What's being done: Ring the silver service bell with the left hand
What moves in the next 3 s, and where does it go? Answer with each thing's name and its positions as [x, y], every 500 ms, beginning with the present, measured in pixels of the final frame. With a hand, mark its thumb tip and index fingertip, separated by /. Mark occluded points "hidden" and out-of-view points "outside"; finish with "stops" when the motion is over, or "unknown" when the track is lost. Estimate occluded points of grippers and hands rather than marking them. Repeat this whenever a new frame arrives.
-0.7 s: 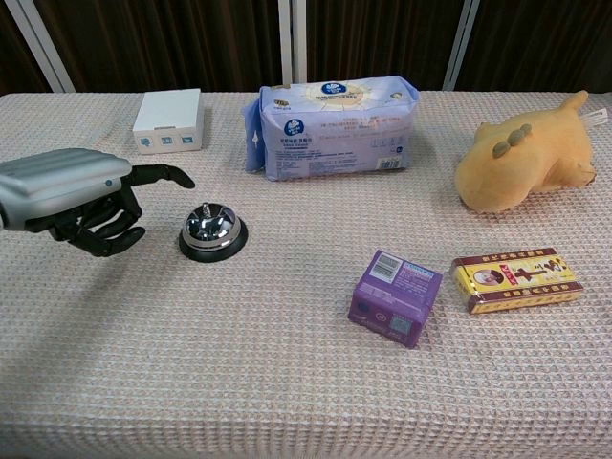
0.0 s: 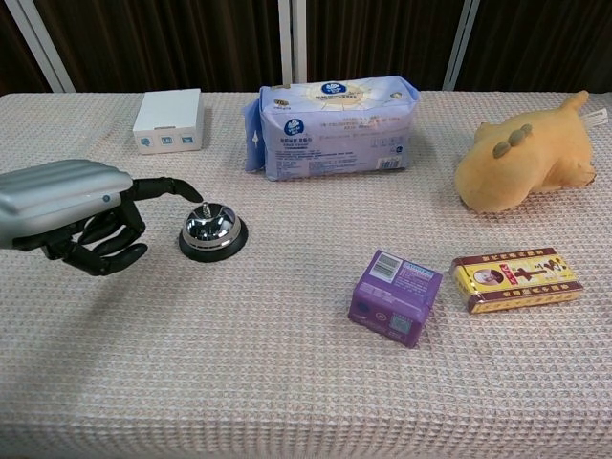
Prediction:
left hand: [146, 247]/[202, 200] [153, 242]/[207, 197] [153, 243]/[206, 200] [154, 247]/[207, 204] [155, 251]/[209, 206] [134, 239]/[186, 187] [35, 174]/[74, 88]

